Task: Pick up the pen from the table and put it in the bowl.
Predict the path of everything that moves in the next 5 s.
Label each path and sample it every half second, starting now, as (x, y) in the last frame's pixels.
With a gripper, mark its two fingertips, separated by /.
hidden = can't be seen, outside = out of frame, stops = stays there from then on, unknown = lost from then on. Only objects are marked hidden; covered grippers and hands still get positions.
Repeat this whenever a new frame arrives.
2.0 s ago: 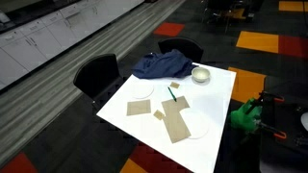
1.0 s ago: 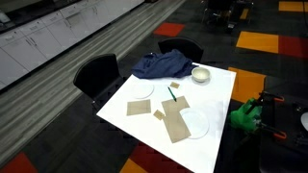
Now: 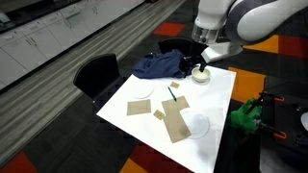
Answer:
gripper: (200, 71)/(184, 76) (192, 72)/(178, 76) (188, 77)/(175, 82) (183, 86)/(171, 91) (181, 89)/(170, 94) (181, 87)/(170, 91) (182, 85)/(170, 89) (181, 87)/(171, 90) (179, 88)/(169, 91) (175, 90)/(169, 92) (172, 91)/(170, 92)

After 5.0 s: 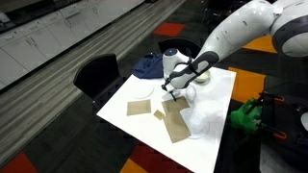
green pen: (172, 94) (176, 87) (179, 80) (183, 74) (191, 66) (196, 62) (198, 62) (200, 63) (203, 64) (205, 66) (204, 70)
gripper: (172, 91)/(170, 92) (171, 90)/(170, 91) (174, 82)/(172, 82) (184, 70)/(182, 71) (191, 62)/(189, 62) (196, 58)/(194, 59) (197, 58)/(195, 59) (199, 58)/(198, 59) (204, 59)/(202, 60) (205, 62)/(204, 62) (207, 64)/(202, 64)

